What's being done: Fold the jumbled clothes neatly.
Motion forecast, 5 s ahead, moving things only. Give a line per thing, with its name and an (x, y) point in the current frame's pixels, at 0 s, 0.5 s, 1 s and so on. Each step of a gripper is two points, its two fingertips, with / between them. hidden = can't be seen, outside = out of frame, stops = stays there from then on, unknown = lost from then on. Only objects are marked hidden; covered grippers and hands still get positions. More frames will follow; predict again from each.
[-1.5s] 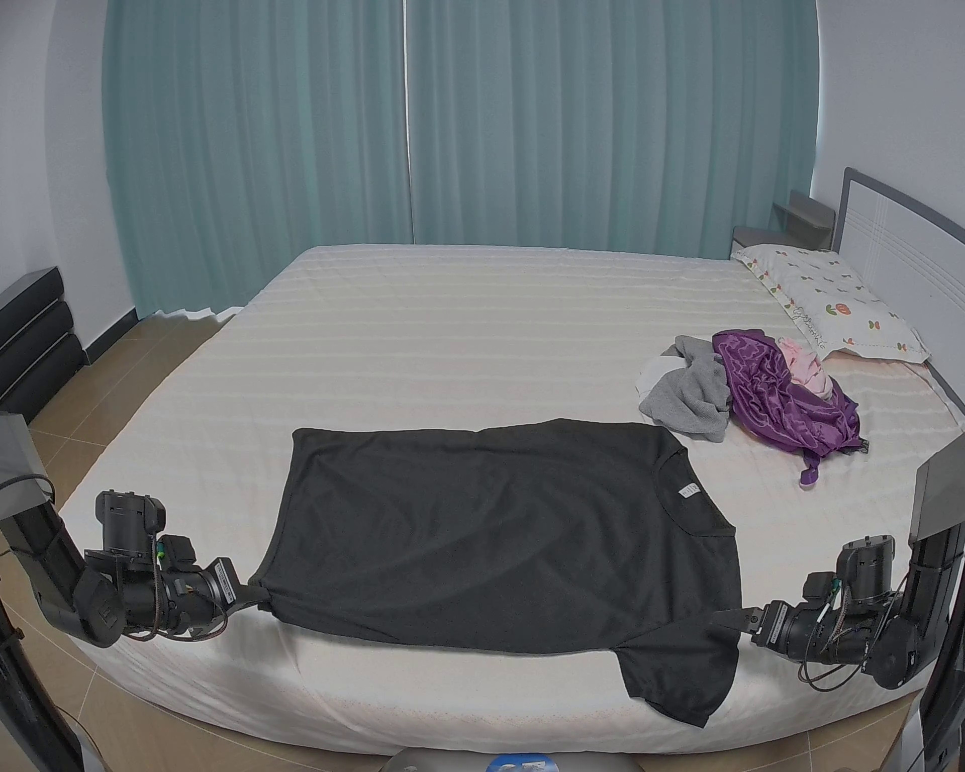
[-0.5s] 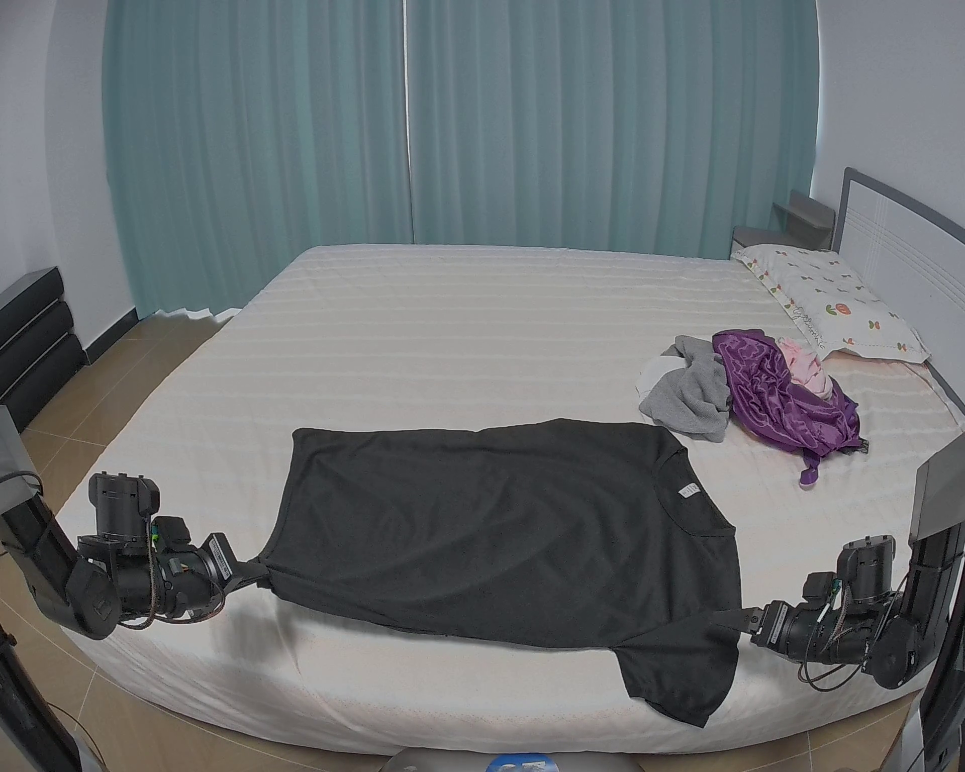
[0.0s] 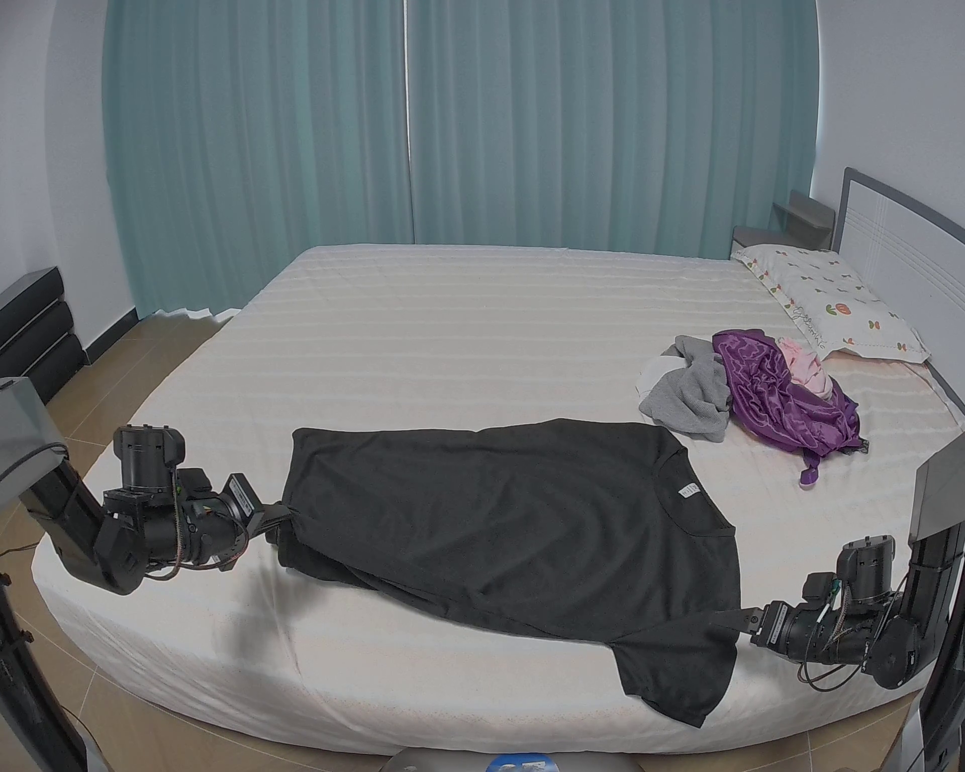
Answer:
robot's left gripper: (285, 514)/(287, 511) (293, 540)/(313, 512) (290, 575)/(327, 527) (300, 569)/(344, 526) (295, 586)/(341, 544) (291, 561)/(333, 511) (295, 566)/(338, 519) (296, 572)/(340, 527) (315, 554)/(318, 552) (303, 548)/(305, 545) (284, 573)/(286, 570)

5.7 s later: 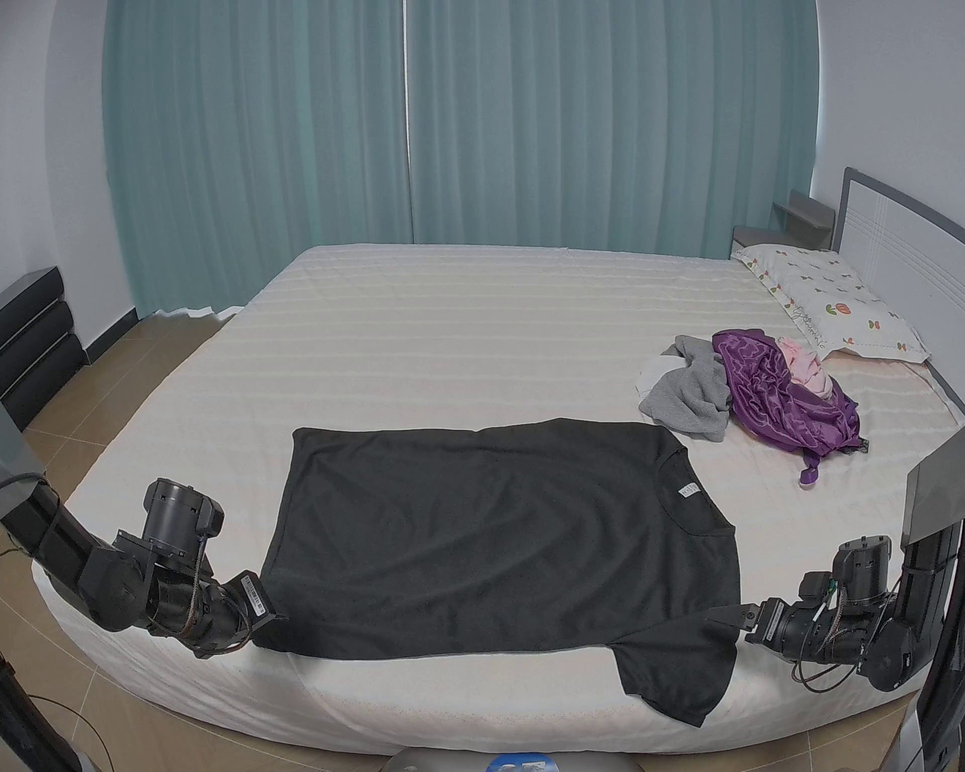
robot's left gripper: (254, 631)/(284, 613) (248, 637)/(304, 602) (244, 644)/(297, 625) (260, 640)/(306, 621) (270, 642)/(273, 640) stops
robot's right gripper: (710, 614)/(748, 637) (710, 615)/(748, 637) (710, 615)/(748, 637) (710, 615)/(748, 638) (710, 616)/(747, 639) (706, 607)/(744, 630) (713, 587)/(725, 597) (721, 560)/(723, 562) (710, 539)/(740, 571) (723, 580)/(754, 606) (719, 611)/(753, 630)

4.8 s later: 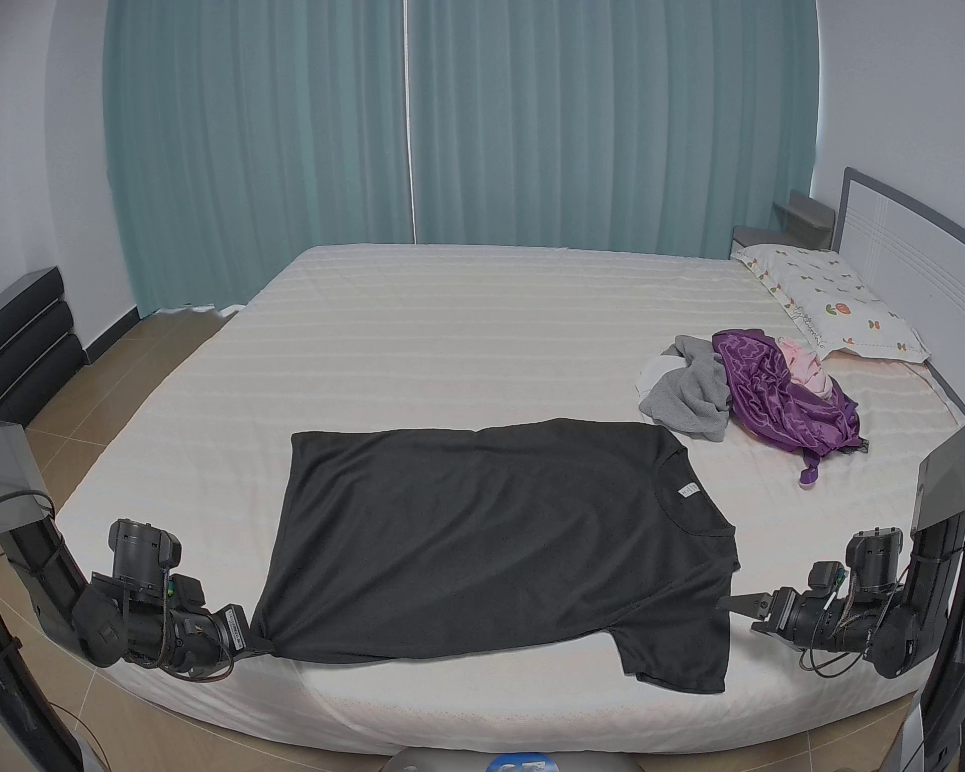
black T-shirt: (505, 547) (505, 547) (505, 547) (505, 547) (505, 547) (505, 547) (507, 548) (511, 553) (514, 574) (514, 592) (514, 595)
robot's left gripper: (268, 647)/(271, 646) (268, 648)/(271, 647) (267, 646)/(270, 645) (267, 645)/(270, 644) (267, 644)/(269, 642) (266, 641)/(268, 640) (261, 638)/(264, 636) (254, 633)/(257, 631) (253, 660)/(256, 660) (238, 688)/(242, 688) (227, 691)/(230, 691)
robot's right gripper: (721, 603)/(754, 625) (714, 622)/(750, 639) (703, 628)/(740, 645) (692, 611)/(730, 630) (690, 612)/(719, 627) (711, 624)/(713, 625) (724, 621)/(726, 622) (745, 644)/(747, 645) (761, 672)/(763, 672) (769, 680)/(771, 680) (777, 679)/(779, 678)

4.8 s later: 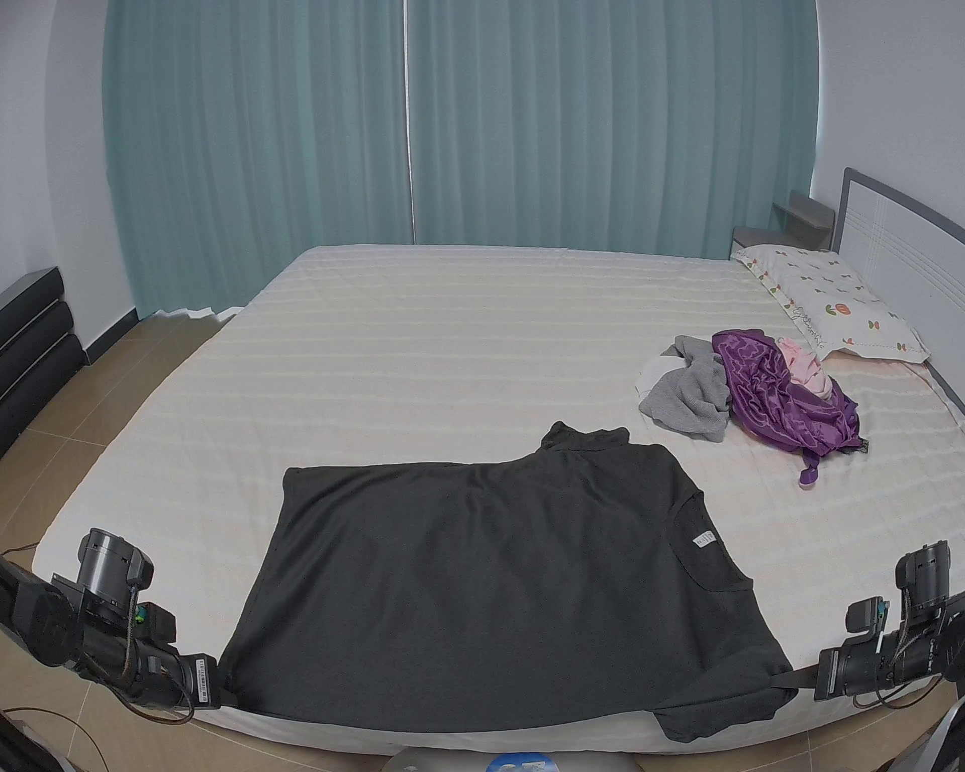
black T-shirt: (513, 599) (517, 590) (517, 571) (516, 556) (510, 556) (514, 559) (512, 557) (510, 555) (510, 555) (510, 555) (510, 568)
robot's left gripper: (230, 699)/(234, 699) (226, 673)/(230, 673) (235, 603)/(239, 602) (246, 578)/(250, 577) (244, 588)/(247, 586) (225, 612)/(228, 611) (245, 589)/(248, 587) (270, 579)/(273, 577) (251, 591)/(302, 554) (234, 594)/(281, 546) (239, 604)/(286, 556)
robot's right gripper: (774, 681)/(776, 680) (782, 668)/(784, 668) (780, 606)/(782, 607) (763, 585)/(765, 585) (751, 568)/(753, 569) (766, 582)/(768, 583) (743, 562)/(746, 563) (715, 560)/(718, 561) (695, 547)/(735, 572) (720, 532)/(749, 568) (720, 546)/(749, 582)

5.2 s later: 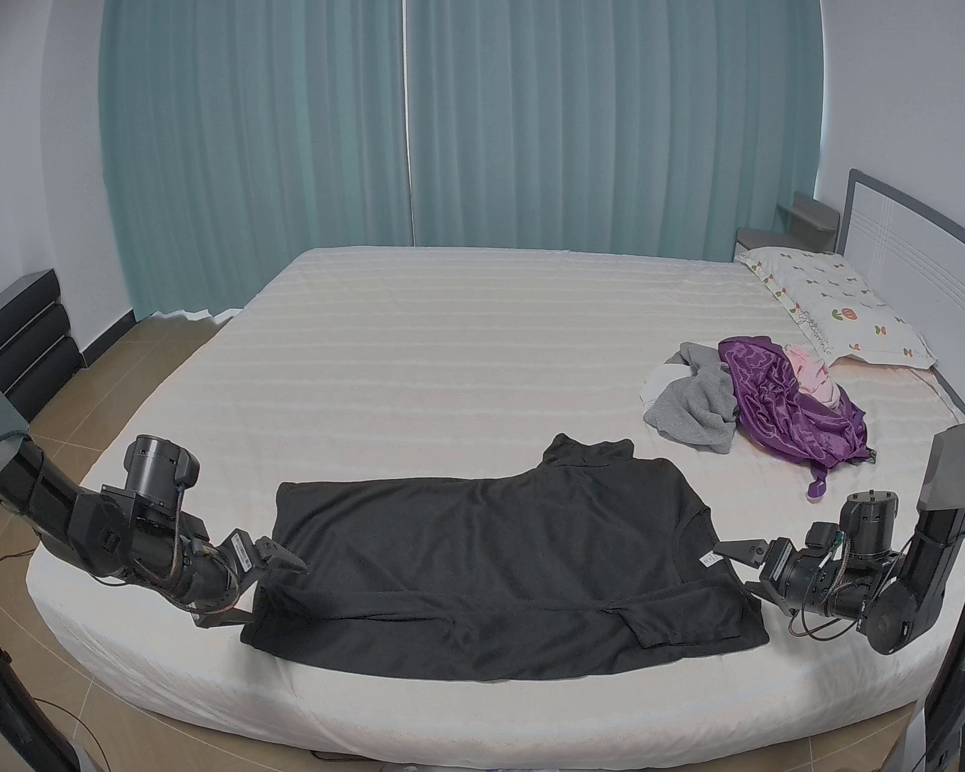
robot's left gripper: (253, 615)/(304, 568) (289, 623)/(346, 582) (295, 563)/(343, 514) (280, 543)/(321, 489) (272, 579)/(321, 536) (279, 578)/(321, 541) (271, 561)/(274, 558) (260, 563)/(263, 561) stops
robot's right gripper: (718, 549)/(748, 584) (713, 555)/(743, 590) (714, 554)/(744, 589) (714, 555)/(744, 590) (710, 559)/(741, 594) (707, 562)/(738, 596) (707, 562)/(738, 595) (711, 552)/(742, 585) (704, 542)/(738, 569) (697, 558)/(731, 578) (717, 579)/(721, 580)

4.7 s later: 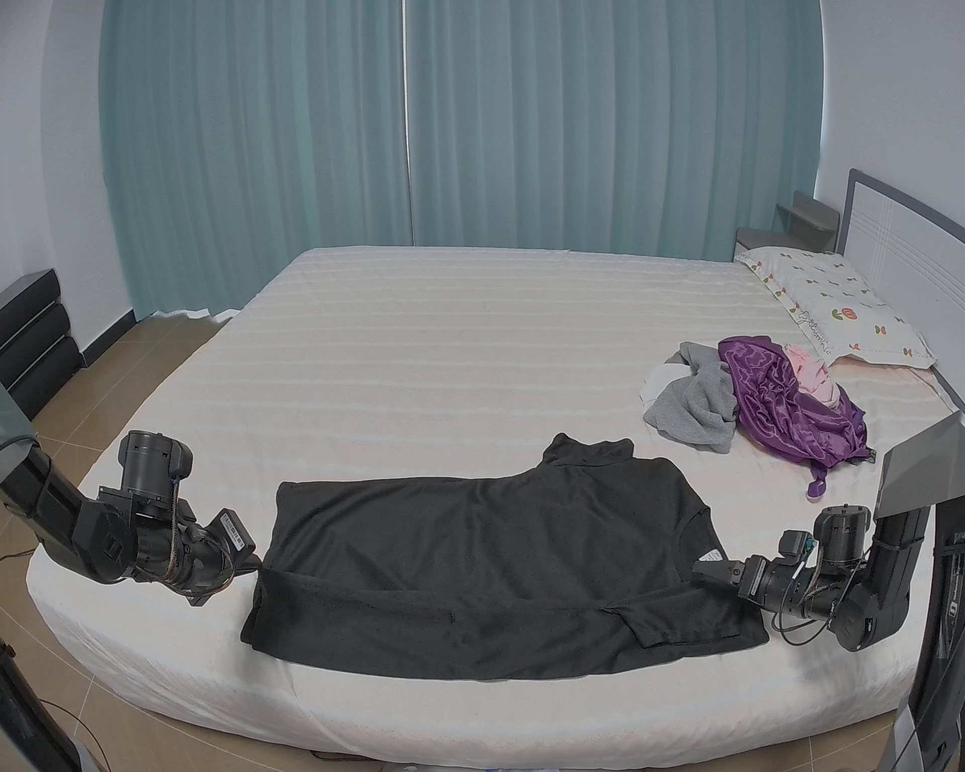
black T-shirt: (510, 574) (510, 574) (510, 574) (511, 574) (512, 575) (516, 577) (521, 579) (516, 593) stops
robot's left gripper: (256, 564)/(258, 561) (254, 564)/(256, 561) (243, 566)/(245, 564) (223, 574)/(225, 571) (215, 586)/(217, 584) (208, 605)/(210, 602) (206, 618)/(208, 616) (202, 629)/(205, 626) (233, 651)/(236, 649) (269, 700)/(326, 694) (282, 724)/(353, 735)
robot's right gripper: (697, 566)/(729, 584) (724, 577)/(726, 578) (736, 578)/(738, 579) (753, 578)/(755, 579) (767, 579)/(768, 580) (782, 600)/(784, 601) (789, 617)/(791, 618) (797, 634)/(799, 635) (798, 628)/(799, 628) (792, 604)/(793, 605) (786, 594)/(788, 594)

